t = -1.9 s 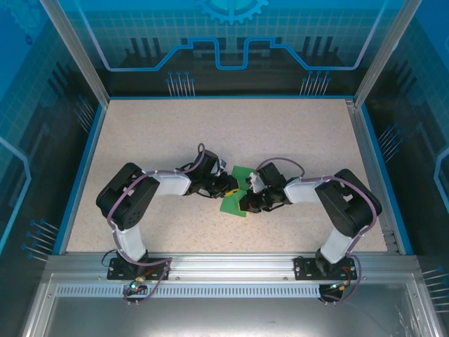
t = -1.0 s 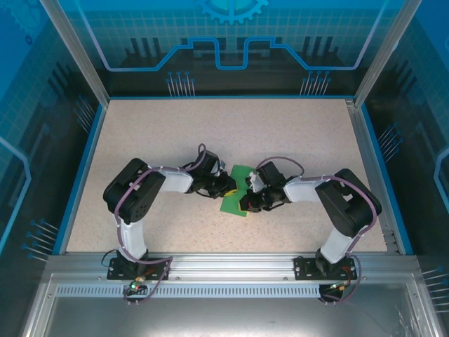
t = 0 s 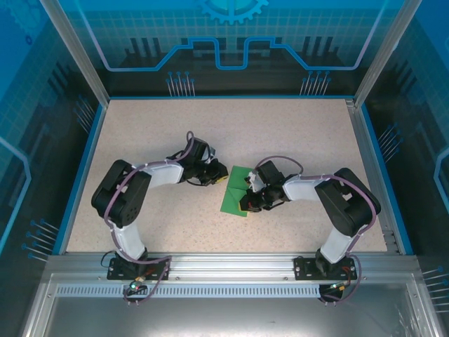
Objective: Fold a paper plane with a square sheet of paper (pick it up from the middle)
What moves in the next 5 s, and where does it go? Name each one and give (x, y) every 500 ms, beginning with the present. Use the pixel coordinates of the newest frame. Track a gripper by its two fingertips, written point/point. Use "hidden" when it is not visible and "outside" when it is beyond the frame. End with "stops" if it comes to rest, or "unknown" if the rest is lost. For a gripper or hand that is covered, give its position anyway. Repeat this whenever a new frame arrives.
robot's left gripper: (226, 177)/(228, 176) (239, 189)/(240, 188) (236, 192)/(237, 191) stops

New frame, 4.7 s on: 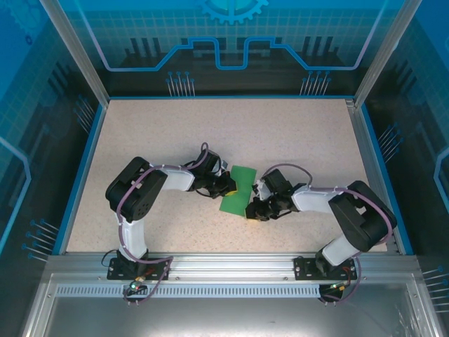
robot's left gripper: (236, 191)/(236, 191) (236, 191)/(236, 191) (235, 191)/(237, 190) (236, 190)/(236, 189) (237, 195)/(237, 195) (236, 194)/(236, 194) (231, 190)/(232, 190) (226, 179)/(226, 179) (235, 192)/(236, 192) stops
robot's right gripper: (246, 217)/(248, 217) (238, 203)/(240, 203) (239, 208)/(241, 209) (240, 208)/(240, 209) (240, 208)/(240, 209) (240, 208)/(240, 208) (240, 208)/(240, 208) (240, 208)/(240, 208) (240, 208)/(240, 208) (234, 200)/(235, 200) (235, 204)/(236, 204)

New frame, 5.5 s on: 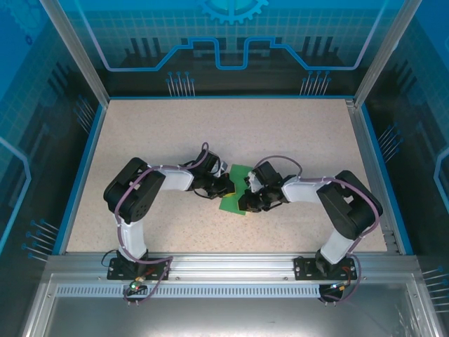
green folded paper sheet: (237, 190) (237, 190) (237, 190) (235, 190) (235, 190) (235, 190) (234, 190) (242, 185) (262, 175) (261, 178) (240, 192)
robot's left gripper: (234, 193)/(234, 193) (234, 193)/(234, 193) (232, 194)/(233, 193) (231, 194)/(232, 194) (231, 194)/(232, 194) (230, 194)/(231, 193) (229, 194)/(230, 193) (225, 190)/(227, 189) (193, 180)/(202, 174) (173, 187)/(184, 178) (169, 189)/(183, 179)
robot's right gripper: (239, 209)/(241, 209) (248, 215)/(250, 215) (250, 203)/(255, 205) (244, 197)/(249, 199) (243, 196)/(248, 199) (242, 195)/(247, 198) (240, 194)/(245, 197) (239, 196)/(240, 197) (260, 173)/(261, 173) (264, 188)/(266, 187) (221, 198)/(232, 195)

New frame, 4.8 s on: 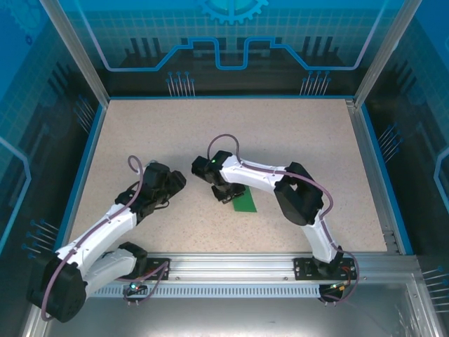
robot's left gripper: (167, 188)/(180, 179) (187, 191)/(200, 183) (218, 180)/(226, 174) (225, 180)/(231, 176) stops
robot's right gripper: (232, 198)/(238, 195) (231, 187)/(237, 188) (232, 201)/(234, 202) (231, 200)/(233, 201) (241, 192)/(246, 194) (246, 195)/(252, 198) (245, 196)/(250, 198) (243, 194)/(248, 196) (244, 192)/(250, 194) (238, 190)/(243, 192) (246, 193)/(253, 196)

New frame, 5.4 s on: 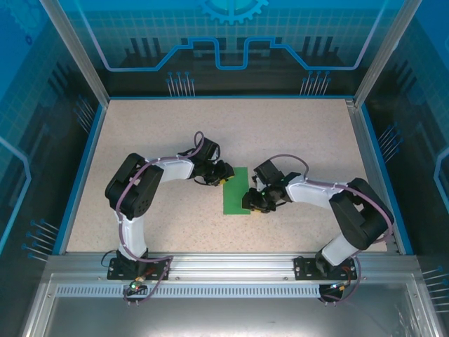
robot's right gripper: (244, 207)/(252, 209) (244, 208)/(250, 209) (239, 195)/(246, 197) (243, 199)/(251, 201) (238, 198)/(244, 199) (241, 195)/(249, 197) (242, 196)/(249, 198) (233, 193)/(241, 196) (234, 182)/(242, 186) (233, 184)/(242, 188) (238, 186)/(240, 187)

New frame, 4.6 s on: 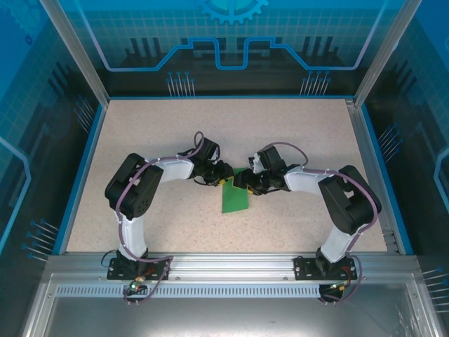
robot's left gripper: (227, 181)/(232, 177) (225, 179)/(232, 175) (217, 184)/(226, 181) (223, 206)/(237, 211) (238, 212)/(251, 223) (239, 205)/(250, 215) (241, 208)/(243, 210) (238, 204)/(238, 205) (234, 205)/(234, 205) (233, 202)/(233, 202) (231, 200)/(231, 200)
robot's right gripper: (233, 185)/(242, 189) (239, 188)/(241, 189) (241, 193)/(244, 195) (241, 193)/(243, 194) (242, 192)/(244, 193) (241, 192)/(244, 193) (242, 191)/(244, 193) (247, 183)/(253, 186) (245, 179)/(246, 180) (242, 183)/(243, 183) (242, 183)/(243, 183)

